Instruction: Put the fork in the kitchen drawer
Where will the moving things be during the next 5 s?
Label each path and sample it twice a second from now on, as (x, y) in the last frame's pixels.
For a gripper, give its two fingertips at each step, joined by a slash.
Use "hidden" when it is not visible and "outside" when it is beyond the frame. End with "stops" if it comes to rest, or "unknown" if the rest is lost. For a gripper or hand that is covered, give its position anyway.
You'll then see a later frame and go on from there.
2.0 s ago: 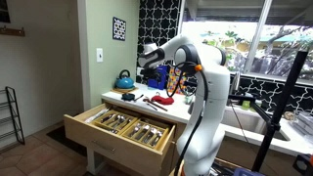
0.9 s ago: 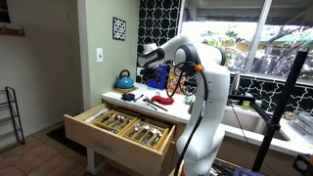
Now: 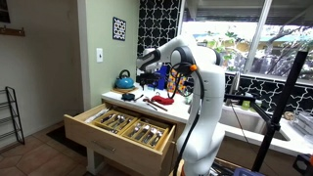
gripper: (154, 91)/(144, 90) (154, 92)/(144, 91) (155, 95)/(144, 96) (156, 97)/(146, 99) (156, 99)/(147, 101) (157, 102)/(148, 104) (158, 103)/(148, 105) (155, 105)/(149, 105) (154, 106)/(150, 107) (156, 103)/(147, 104) (156, 103)/(147, 104)

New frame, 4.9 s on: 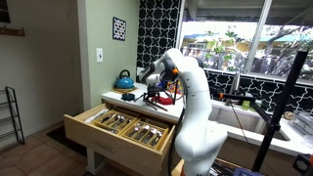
metal fork: (152, 107) (151, 107) (151, 107) (150, 106) (146, 104) (143, 104) (137, 111) (137, 121) (138, 125) (137, 127) (136, 129)
gripper: (155, 103)/(147, 104) (154, 105)/(148, 106) (152, 106)/(150, 106) (149, 105)/(148, 105) (144, 102)/(143, 102) (144, 102)/(143, 102) (139, 112)/(138, 112) (138, 120)/(137, 120) (140, 124)/(139, 124) (140, 128)/(139, 127) (137, 128)/(136, 128)

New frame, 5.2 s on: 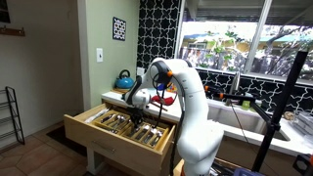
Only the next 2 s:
gripper: (136, 128)/(135, 128) (137, 128)/(133, 127) (140, 120)/(131, 117) (147, 110)/(136, 110) (151, 106)/(140, 109)

